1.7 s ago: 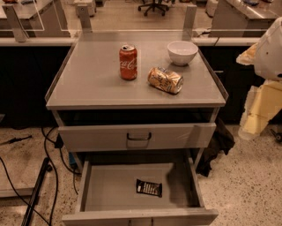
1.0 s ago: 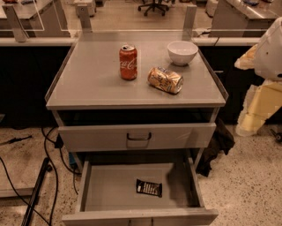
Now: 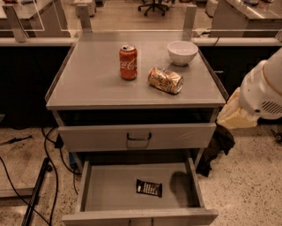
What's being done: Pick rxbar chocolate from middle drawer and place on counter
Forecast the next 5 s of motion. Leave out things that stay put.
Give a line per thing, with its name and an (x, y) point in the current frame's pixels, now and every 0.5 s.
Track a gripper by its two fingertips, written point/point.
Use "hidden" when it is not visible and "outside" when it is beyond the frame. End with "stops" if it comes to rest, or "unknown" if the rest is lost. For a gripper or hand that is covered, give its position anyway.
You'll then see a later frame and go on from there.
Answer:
robot gripper with yellow fingers: (219, 117)/(218, 123) (203, 133)/(202, 139) (194, 145)/(193, 150) (188, 155)/(187, 160) (182, 164)/(181, 169) (178, 170)/(177, 175) (174, 175)/(173, 180) (170, 181)/(169, 185) (163, 185)/(163, 188) (158, 186)/(157, 190) (155, 185)/(151, 195)

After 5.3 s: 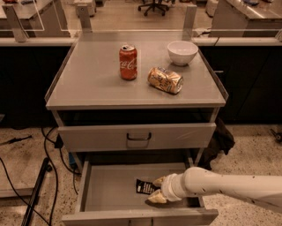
robot gripper with yellow fingers: (153, 183)/(148, 199) (156, 179)/(145, 205) (153, 181)/(143, 206) (152, 179)/(144, 205) (151, 178)/(144, 204) (151, 177)/(145, 204) (151, 177)/(145, 203) (150, 179)/(145, 198) (151, 181)/(147, 194) (150, 179)/(146, 194) (147, 177)/(143, 192)

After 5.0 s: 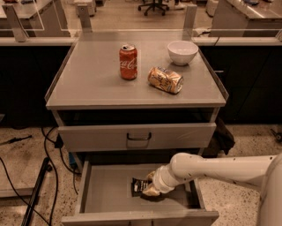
black rxbar chocolate bar: (146, 186) (144, 178) (143, 175) (145, 170) (146, 165) (143, 152) (141, 148) (135, 135) (133, 127) (130, 118) (127, 108)
robot gripper with yellow fingers: (147, 177)/(143, 192) (145, 169)/(141, 185) (144, 166)/(140, 182) (143, 161)/(141, 176) (144, 155)/(142, 171) (140, 143)/(138, 159) (138, 139)/(136, 156) (132, 126)/(130, 143) (130, 117)/(127, 134) (127, 108)/(125, 125) (124, 98)/(122, 115)

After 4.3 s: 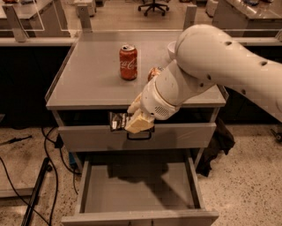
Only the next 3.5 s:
black rxbar chocolate bar: (131, 122) (128, 112) (124, 101) (121, 94) (117, 91) (117, 93) (116, 94) (116, 95)
robot gripper with yellow fingers: (128, 111)/(126, 129) (125, 101)/(123, 118) (122, 92)/(120, 107) (118, 84)/(117, 99) (115, 82)/(113, 96) (114, 84)/(113, 98) (114, 85)/(112, 99) (113, 87)/(112, 101)

